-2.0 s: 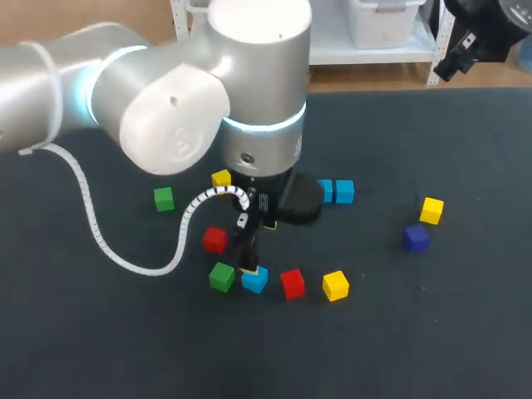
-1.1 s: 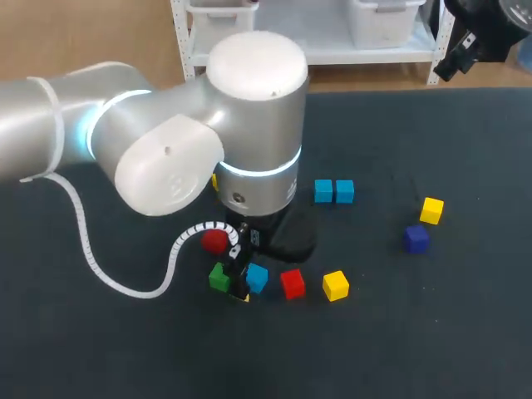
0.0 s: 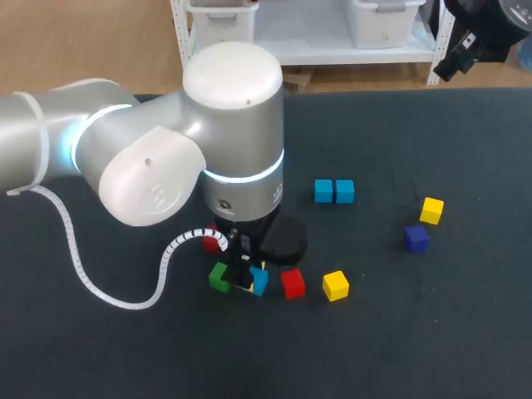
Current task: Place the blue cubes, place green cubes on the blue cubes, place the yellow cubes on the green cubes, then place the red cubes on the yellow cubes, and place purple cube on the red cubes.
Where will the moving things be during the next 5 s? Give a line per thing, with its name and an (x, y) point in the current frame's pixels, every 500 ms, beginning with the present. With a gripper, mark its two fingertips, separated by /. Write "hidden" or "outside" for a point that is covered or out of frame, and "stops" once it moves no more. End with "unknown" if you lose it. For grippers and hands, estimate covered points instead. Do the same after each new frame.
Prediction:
light blue cube: (256, 281) (258, 240) (271, 216) (285, 205) (297, 195) (303, 197) (302, 193) stops
robot's left gripper: (257, 271)/(249, 285) (252, 231)/(247, 245) (274, 207)/(271, 219) (283, 198)/(281, 209) (294, 188)/(294, 199) (302, 190)/(301, 201) (300, 186)/(300, 197) (300, 186)/(300, 196) (298, 184)/(298, 195) (299, 180)/(299, 202) (299, 176)/(299, 199)

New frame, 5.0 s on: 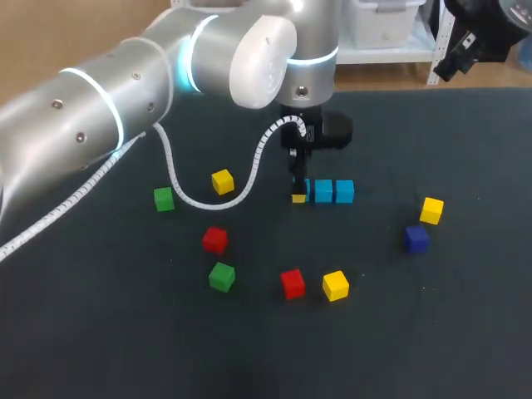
green cube: (222, 277) (222, 277) (222, 277) (222, 277) (222, 277) (222, 277) (222, 277) (222, 277) (223, 278) (236, 262) (257, 231)
robot's left gripper: (299, 176)/(299, 200) (300, 178)/(299, 199) (287, 167)/(286, 198) (256, 165)/(258, 199) (230, 181)/(226, 218) (236, 210)/(220, 250) (232, 244)/(218, 287) (228, 258)/(213, 302) (227, 271)/(220, 288) (236, 261)/(230, 275) (261, 221)/(257, 234)

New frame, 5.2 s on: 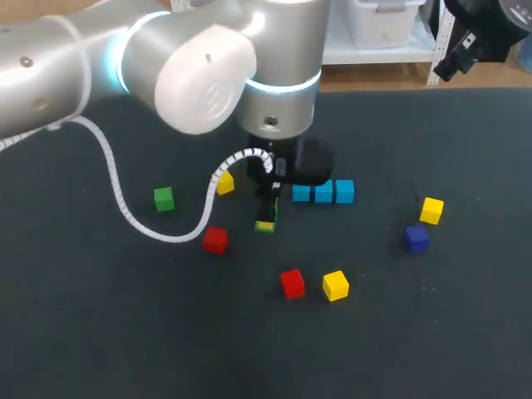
green cube: (266, 218) (286, 197) (300, 187) (305, 182) (310, 183) (311, 181) stops
robot's left gripper: (269, 211)/(266, 224) (288, 190)/(287, 203) (303, 178)/(302, 190) (305, 176)/(304, 187) (311, 176)/(310, 187) stops

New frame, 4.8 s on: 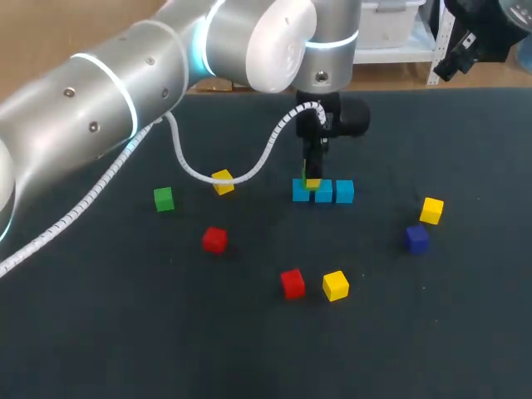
robot's left gripper: (311, 173)/(312, 183) (311, 174)/(312, 185) (309, 169)/(311, 189) (309, 173)/(310, 184) (310, 174)/(311, 184) (309, 169)/(311, 191) (313, 157)/(317, 188) (292, 149)/(302, 181) (254, 145)/(269, 178) (196, 149)/(212, 181) (158, 178)/(168, 210)

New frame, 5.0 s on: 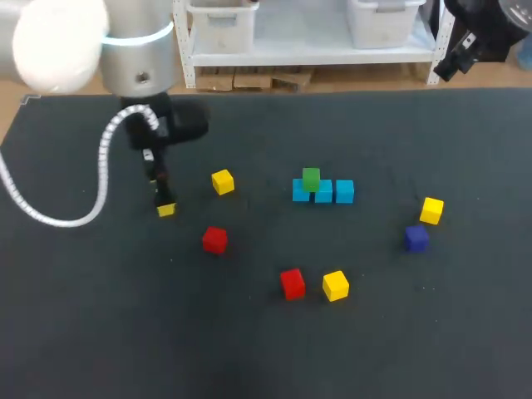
green cube: (164, 199) (164, 199) (164, 199) (164, 199) (164, 199) (164, 199) (166, 199) (178, 190) (214, 169) (266, 151) (295, 142)
robot's left gripper: (158, 178)/(168, 210) (156, 187)/(163, 219) (159, 182)/(167, 211) (161, 181)/(169, 209) (156, 180)/(160, 209) (161, 184)/(165, 215) (162, 193)/(164, 209) (173, 185)/(175, 195) (212, 158)/(213, 169) (267, 139)/(266, 150) (299, 135)/(298, 146)

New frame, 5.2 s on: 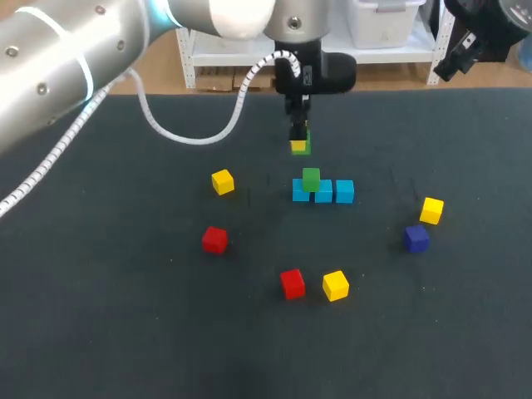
green cube: (301, 142) (321, 150) (327, 174) (332, 198) (341, 213) (363, 210) stops
robot's left gripper: (300, 136)/(299, 147) (320, 143)/(317, 153) (341, 175)/(336, 186) (337, 200)/(333, 212) (337, 205)/(332, 218) (341, 194)/(328, 230) (341, 194)/(328, 231) (338, 181)/(327, 219) (246, 158)/(251, 198) (186, 147)/(204, 190) (151, 113)/(176, 156)

